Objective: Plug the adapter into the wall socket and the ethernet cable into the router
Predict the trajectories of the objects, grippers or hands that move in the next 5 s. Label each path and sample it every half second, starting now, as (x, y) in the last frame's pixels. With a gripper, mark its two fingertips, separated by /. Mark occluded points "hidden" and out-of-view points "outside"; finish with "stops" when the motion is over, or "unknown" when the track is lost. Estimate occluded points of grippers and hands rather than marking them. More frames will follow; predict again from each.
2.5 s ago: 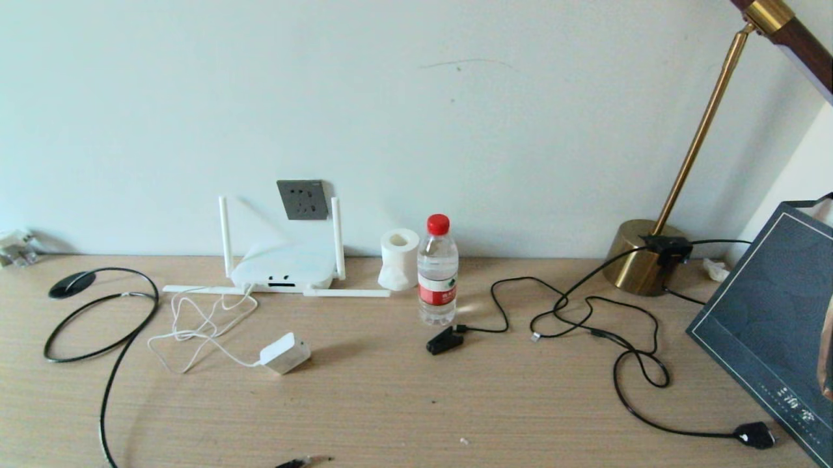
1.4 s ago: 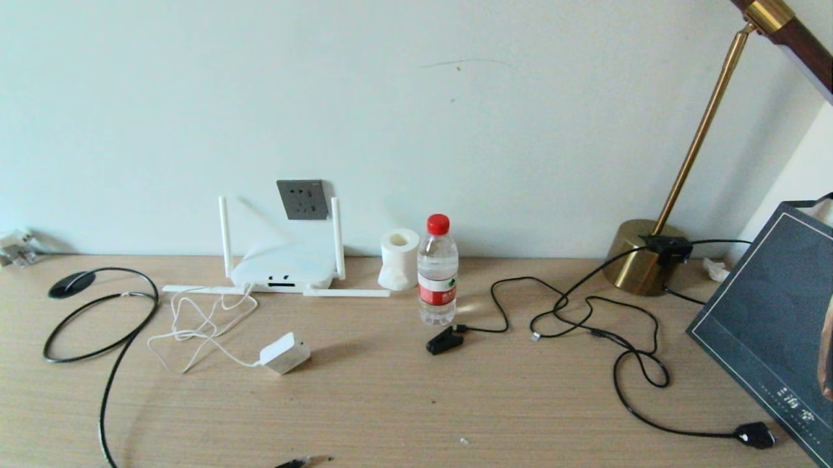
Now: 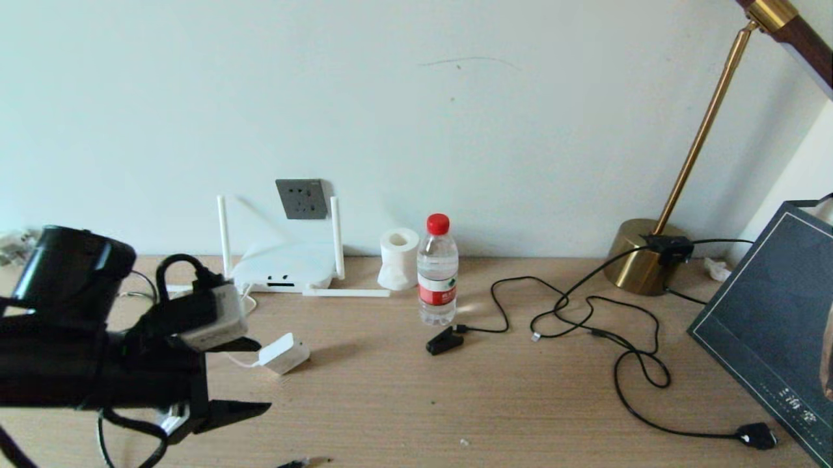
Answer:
white power adapter: (285, 354) (285, 354) (285, 354) (285, 354) (284, 356) (286, 354) (267, 305) (241, 269) (237, 223) (260, 211) (271, 206)
robot's left gripper: (250, 342)/(262, 396) (252, 327)/(260, 387) (272, 330)/(275, 390) (281, 334)/(284, 395) (281, 346)/(283, 378) (283, 350)/(285, 365) (271, 310)/(279, 321) (225, 275)/(239, 275) (232, 225)/(247, 225) (261, 213)/(276, 214) (268, 205)/(283, 207)

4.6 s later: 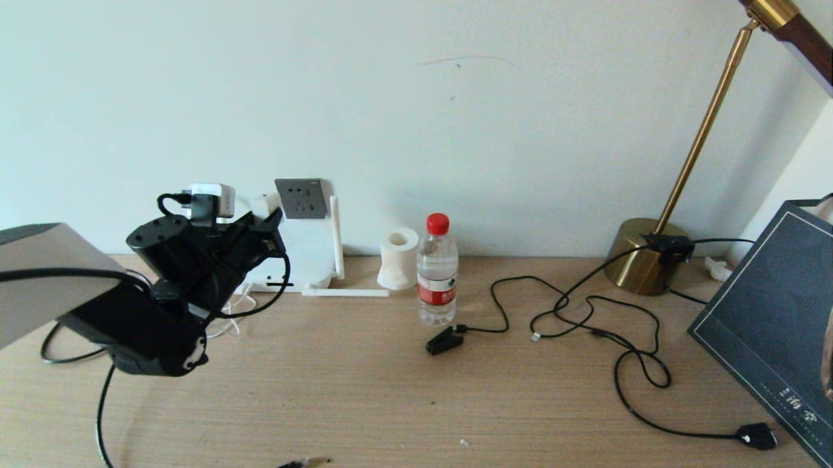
white power adapter: (265, 209) (273, 206) (285, 209) (294, 213) (292, 211) (287, 208) (285, 207) (286, 206) stops
robot's left gripper: (261, 210)/(276, 211) (270, 205)/(285, 207) (283, 210)/(297, 211) (291, 213)/(305, 215) (286, 213)/(301, 214) (281, 208)/(294, 208) (282, 205)/(296, 206) stops

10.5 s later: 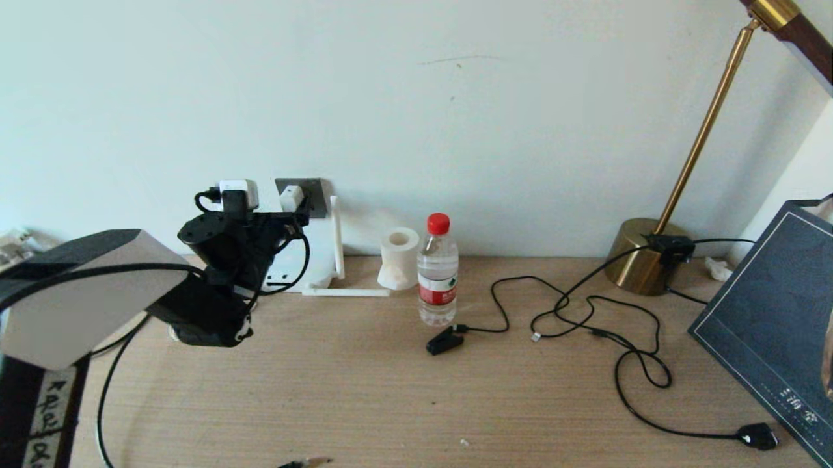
robot's left gripper: (258, 194)/(310, 195) (227, 173)/(290, 181) (215, 199)/(277, 253) (243, 377)/outside (250, 408)/outside (264, 414)/outside (281, 419)/outside (272, 430)/outside (270, 430)/outside (265, 445)/outside outside

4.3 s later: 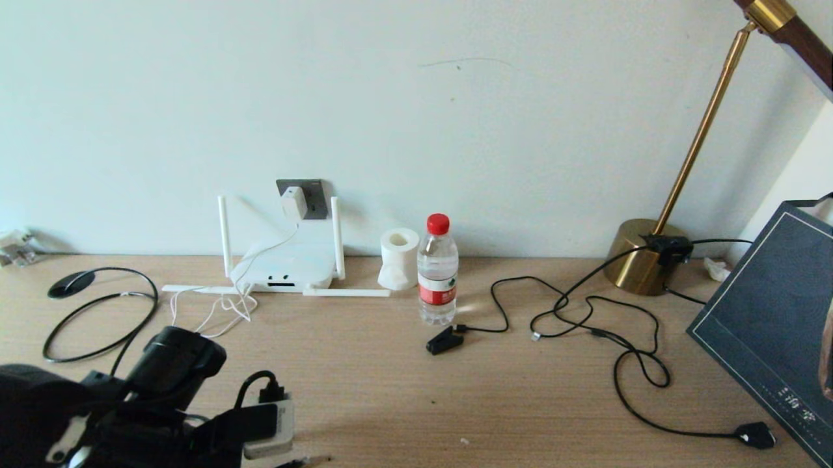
black ethernet cable: (120, 342) (120, 342) (126, 338) (147, 313) (158, 293) (176, 286) (197, 288) (216, 292) (235, 284) (244, 286) (255, 289)
robot's left gripper: (267, 435)/outside (264, 467)/outside (262, 467)/outside (277, 295)/(278, 298) (288, 239)/(289, 242) (325, 227)/(327, 230) (361, 229)/(362, 233) (399, 236)/(400, 240) (422, 216)/(423, 220) (438, 225)/(439, 229) (461, 230)/(462, 233)
robot's right gripper: outside outside outside outside outside outside (627, 274)/(628, 274) (532, 237)/(549, 242) (500, 214)/(522, 220) (489, 218)/(515, 221) (493, 228)/(520, 228)

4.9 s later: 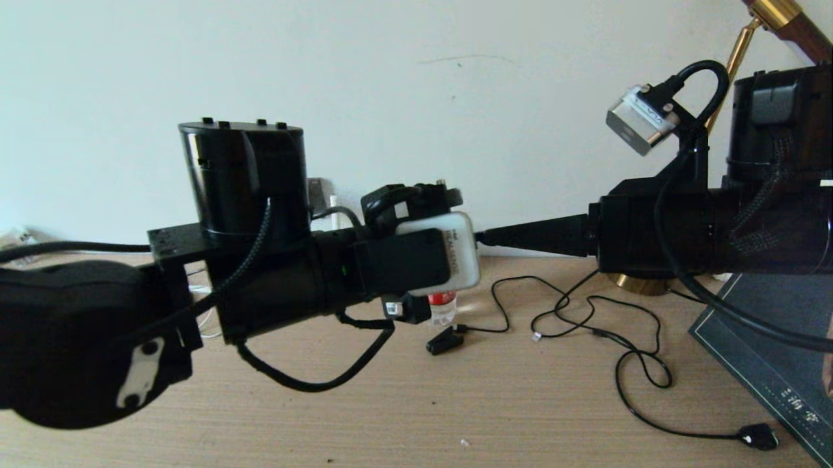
black ethernet cable: (254, 289) (257, 289) (260, 290) (260, 290) (260, 291) (262, 289) (265, 280) (266, 256) (259, 258) (254, 265) (248, 259)
robot's left gripper: (459, 228)/(460, 231) (465, 232)/(466, 236) (472, 235)/(473, 239) (473, 233)/(473, 237) (475, 238)/(476, 242) (463, 205)/(474, 264) (372, 164)/(398, 245) (351, 133)/(383, 231) (407, 124)/(437, 242) (434, 128)/(458, 242) (438, 126)/(462, 244)
robot's right gripper: (492, 227)/(519, 227) (494, 227)/(521, 227) (494, 227)/(521, 227) (501, 230)/(513, 230) (503, 234)/(505, 234) (506, 239)/(508, 239) (524, 199)/(526, 203) (518, 149)/(518, 158) (498, 157)/(499, 167) (490, 171)/(490, 180) (479, 149)/(480, 159)

